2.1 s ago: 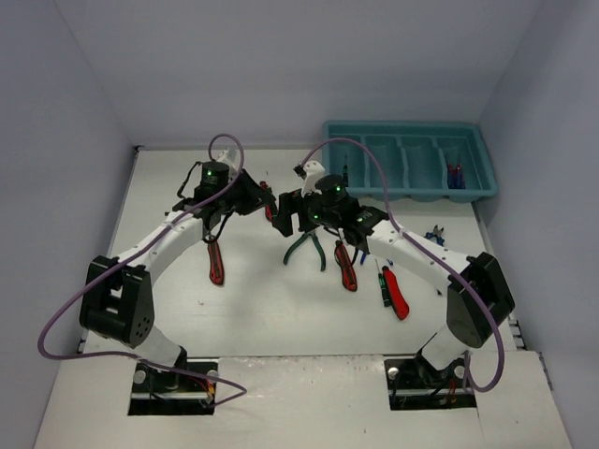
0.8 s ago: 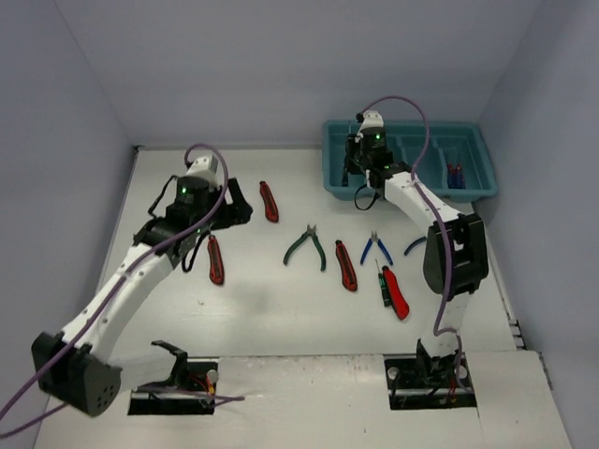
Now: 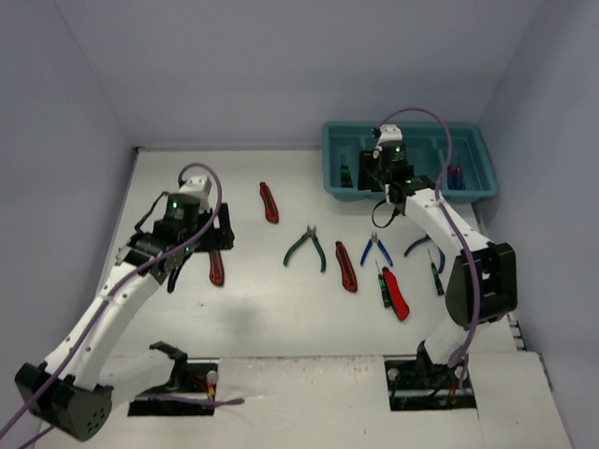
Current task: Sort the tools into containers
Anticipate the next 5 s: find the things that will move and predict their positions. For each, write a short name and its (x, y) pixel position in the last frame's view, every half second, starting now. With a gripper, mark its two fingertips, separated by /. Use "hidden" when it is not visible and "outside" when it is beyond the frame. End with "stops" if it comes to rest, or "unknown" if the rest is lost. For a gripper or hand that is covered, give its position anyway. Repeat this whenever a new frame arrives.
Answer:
green and black screwdriver: (383, 285) (383, 285) (383, 285) (381, 285) (378, 284) (373, 283) (369, 278) (363, 214) (354, 162) (345, 169) (343, 173)
robot's left gripper: (203, 236)/(233, 235) (212, 227)/(240, 228) (211, 228)/(240, 229) (210, 227)/(239, 228) (210, 228)/(239, 229) (207, 229)/(236, 230) (205, 228)/(235, 230) (204, 227)/(233, 229) (199, 230)/(229, 232) (195, 235)/(226, 237) (197, 226)/(227, 232)
robot's right gripper: (361, 179)/(379, 178) (368, 258)/(386, 259) (370, 282)/(385, 284) (369, 282)/(384, 284) (375, 283)/(383, 284) (369, 268)/(375, 268) (367, 263)/(369, 263) (363, 201)/(366, 201) (353, 133)/(356, 133) (353, 151)/(366, 150) (421, 210)/(438, 212)

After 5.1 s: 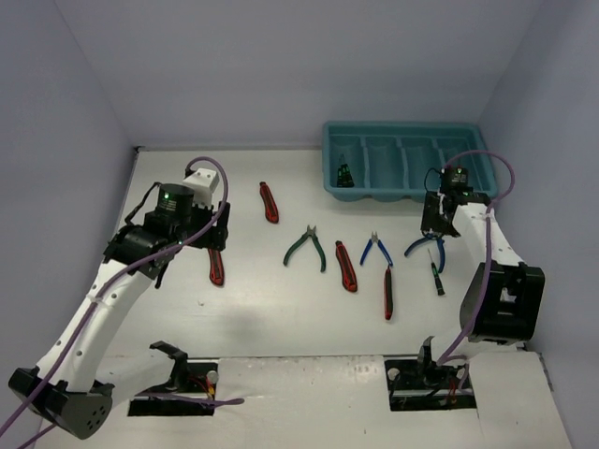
green and black screwdriver: (435, 274) (433, 274) (430, 273) (427, 272) (417, 263) (399, 218) (361, 160) (349, 170) stops
robot's left gripper: (195, 226)/(226, 233) (198, 239)/(227, 248) (201, 240)/(230, 249) (201, 240)/(229, 250) (201, 241)/(229, 250) (204, 237)/(233, 246) (205, 238)/(233, 245) (204, 241)/(233, 247) (205, 236)/(234, 242) stops
robot's right gripper: (427, 229)/(444, 232) (422, 252)/(435, 253) (427, 260)/(439, 261) (424, 259)/(427, 259) (412, 252)/(414, 252) (411, 190)/(414, 190) (358, 140)/(360, 140) (352, 155)/(365, 157) (442, 188)/(461, 199) (436, 240)/(450, 250) (434, 249)/(439, 253)

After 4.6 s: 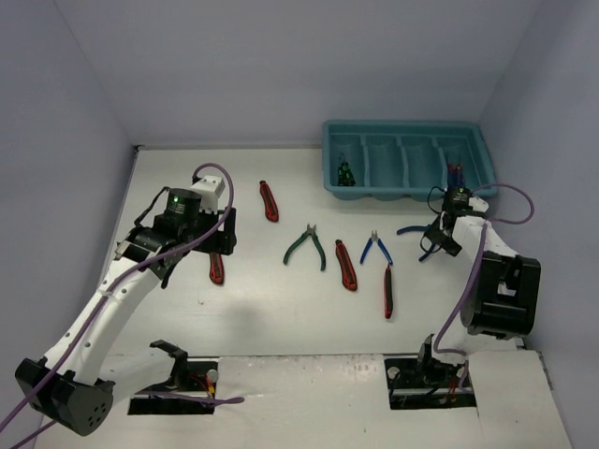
dark blue cutting pliers: (425, 239) (427, 239) (435, 227) (453, 195) (451, 154) (435, 151) (429, 160) (428, 166) stops
robot's right gripper: (434, 242)/(447, 252) (434, 249)/(438, 252) (432, 251)/(437, 255) (465, 212)/(469, 214) (472, 157)/(477, 157) (453, 148)/(457, 146) (437, 162)/(441, 160) (423, 156)/(441, 144) (397, 155)/(420, 151) (371, 243)/(390, 242) (375, 250)/(388, 250)

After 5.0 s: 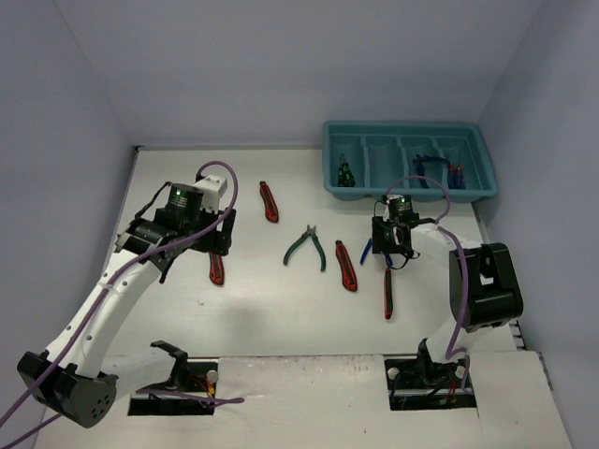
small bright blue pliers: (375, 248) (391, 201) (407, 154) hidden (419, 171) stops
green-handled pliers: (307, 246) (307, 246) (307, 246) (307, 246) (307, 246) (307, 246) (307, 246) (307, 246) (307, 246) (321, 228) (356, 182)
robot's right gripper: (374, 250)/(388, 250) (370, 249)/(374, 249) (414, 160)/(418, 158) (437, 146)/(441, 144) (421, 152)/(439, 143) (341, 189)/(359, 182) (310, 263)/(322, 261) (311, 259)/(323, 259) (316, 257)/(329, 257) (319, 261)/(324, 261) (321, 230)/(325, 228)

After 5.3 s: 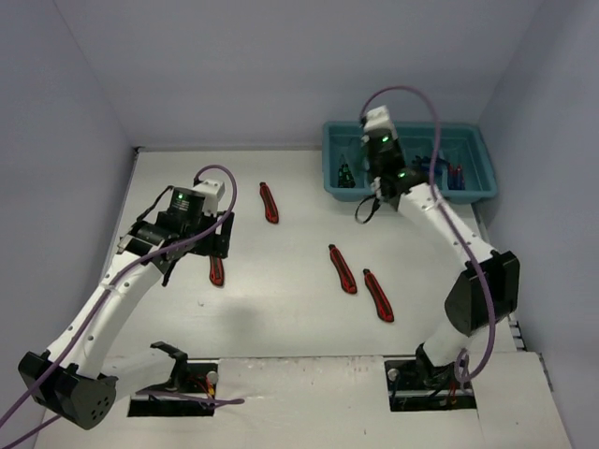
green-handled pliers: (374, 157) (430, 142) (424, 158) (424, 164) stops
black-handled pliers: (210, 216) (210, 216) (210, 216) (210, 216) (210, 216) (210, 216) (214, 215) (240, 194) (290, 202) (302, 201) (305, 200)
robot's left gripper: (197, 238)/(227, 245) (195, 244)/(224, 250) (195, 246)/(225, 252) (197, 244)/(227, 250) (195, 217)/(224, 219) (193, 236)/(211, 232) (206, 229)/(210, 228) (230, 208)/(234, 208) (283, 212)/(286, 213) (289, 207)/(293, 209) (292, 208)/(296, 210)
robot's right gripper: (394, 159)/(399, 158) (455, 143)/(460, 142) (442, 153)/(446, 150) (432, 153)/(450, 142) (429, 126)/(460, 128) (382, 196)/(409, 198) (381, 201)/(409, 202) (354, 198)/(379, 195) (322, 197)/(337, 193) (312, 208)/(324, 204) (316, 209)/(319, 208)

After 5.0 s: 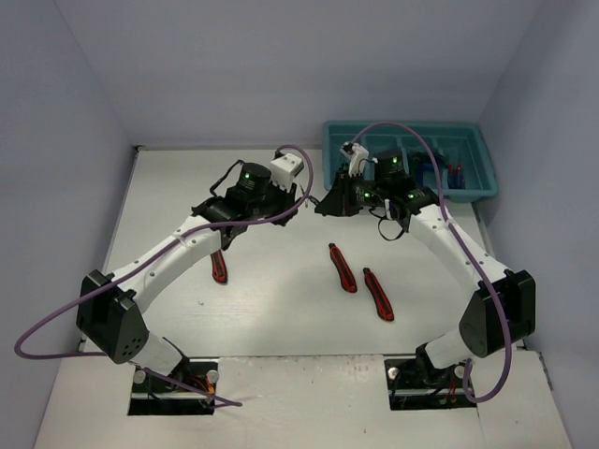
black-handled pliers: (305, 200) (364, 173) (425, 164) (430, 169) (427, 175) (427, 176) (427, 176) (427, 176) (427, 176) hidden hidden
red and black utility knife: (343, 268) (343, 268) (343, 268) (343, 268) (343, 268) (343, 268) (343, 268) (349, 213) (365, 171) (381, 162) (379, 170)
robot's left gripper: (292, 208)/(296, 210) (272, 200)/(296, 211) (213, 213)/(240, 217) (204, 229)/(232, 234) (208, 235)/(236, 239) (213, 229)/(241, 231) (208, 232)/(236, 234) (204, 233)/(233, 235) (202, 238)/(231, 240) (202, 243)/(230, 245) (203, 243)/(231, 245)
robot's right gripper: (316, 209)/(319, 208) (351, 189)/(355, 188) (431, 166)/(436, 166) (429, 167)/(433, 167) (424, 169)/(446, 170) (336, 241)/(360, 233) (327, 272)/(349, 265) (331, 265)/(342, 262) (377, 131)/(389, 131) (375, 168)/(389, 168) (379, 192)/(402, 191)

